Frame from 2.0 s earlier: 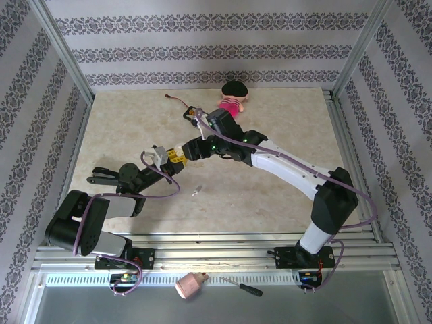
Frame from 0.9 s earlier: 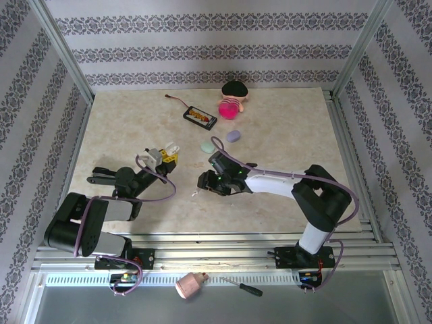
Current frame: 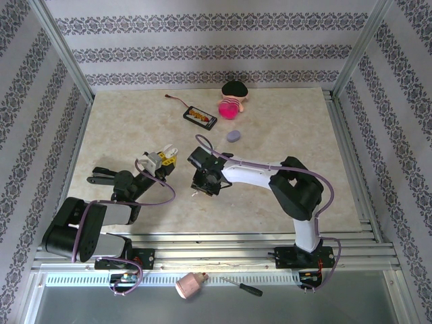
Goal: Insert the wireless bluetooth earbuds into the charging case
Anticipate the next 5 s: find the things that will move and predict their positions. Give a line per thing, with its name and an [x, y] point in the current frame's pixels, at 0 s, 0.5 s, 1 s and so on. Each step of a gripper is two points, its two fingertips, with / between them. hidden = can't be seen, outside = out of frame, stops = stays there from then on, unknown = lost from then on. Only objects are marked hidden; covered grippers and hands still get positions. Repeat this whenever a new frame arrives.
white round charging case: [170, 151] [170, 151] [170, 151] [170, 151] [173, 153] [175, 154] [177, 155] [178, 155] hidden hidden [176, 154]
robot's left gripper: [171, 153]/[174, 156] [171, 153]/[174, 156] [171, 153]/[174, 156] [171, 153]/[174, 156] [173, 155]/[175, 157] [176, 156]/[178, 159] [179, 158]/[181, 161] [181, 159]/[184, 162] stops
robot's right gripper: [197, 188]/[204, 191] [194, 192]/[200, 194] [194, 192]/[199, 194] [195, 192]/[198, 193] [198, 180]/[202, 180] [198, 159]/[201, 159] [188, 149]/[191, 148] [176, 155]/[179, 153] [179, 156]/[181, 154] stops

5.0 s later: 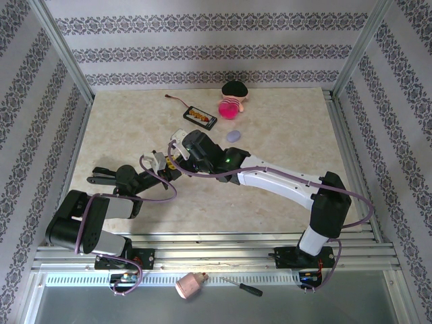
white round charging case: [176, 154] [179, 156] [180, 157] [182, 159] [182, 161] [185, 165] [185, 166] [188, 160] [209, 150] [219, 153] [224, 159]
robot's left gripper: [183, 159]/[185, 162] [183, 159]/[185, 162] [182, 158]/[184, 162] [183, 161]/[185, 164] [183, 161]/[185, 165] [186, 165]/[188, 169] [187, 166]/[188, 170] [185, 159]/[190, 173] [183, 154]/[195, 176] [185, 158]/[197, 181] [169, 149]/[188, 166]
robot's right gripper: [178, 159]/[183, 154] [180, 157]/[193, 147] [183, 144]/[198, 139] [180, 151]/[196, 146] [188, 157]/[201, 147] [194, 171]/[196, 159] [189, 170]/[189, 162] [191, 163]/[191, 160] [213, 149]/[216, 148] [221, 166]/[225, 166] [234, 155]/[247, 155]

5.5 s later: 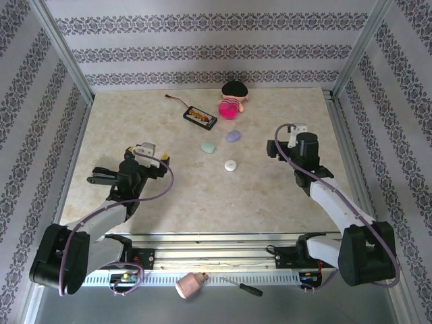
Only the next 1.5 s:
robot's left gripper: [140, 148]/[164, 154] [134, 151]/[158, 156] [130, 147]/[153, 149] [129, 148]/[152, 149]
robot's right gripper: [272, 141]/[295, 141] [282, 150]/[305, 151] [280, 147]/[303, 148] [280, 146]/[303, 147]

